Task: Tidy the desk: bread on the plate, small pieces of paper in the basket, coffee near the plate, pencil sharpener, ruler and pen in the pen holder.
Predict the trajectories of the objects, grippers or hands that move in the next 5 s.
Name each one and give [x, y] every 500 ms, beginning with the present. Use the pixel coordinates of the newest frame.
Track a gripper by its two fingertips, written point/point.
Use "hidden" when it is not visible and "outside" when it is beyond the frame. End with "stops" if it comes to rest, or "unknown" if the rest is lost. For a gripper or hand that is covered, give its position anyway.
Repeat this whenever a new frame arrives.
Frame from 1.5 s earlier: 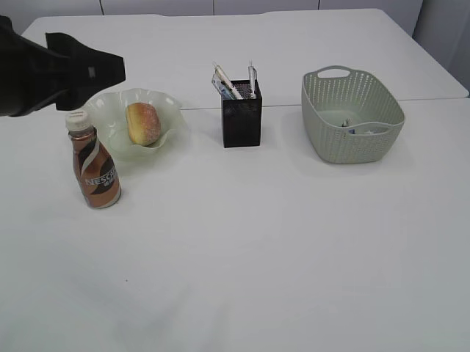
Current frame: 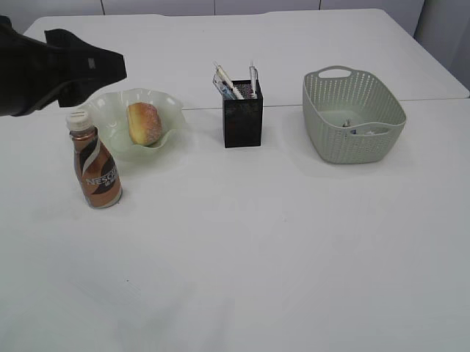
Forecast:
robot's left gripper: [93, 68]/[121, 63] [99, 84]/[127, 81] [72, 108]/[100, 109] [6, 137]/[37, 139] outside outside stops

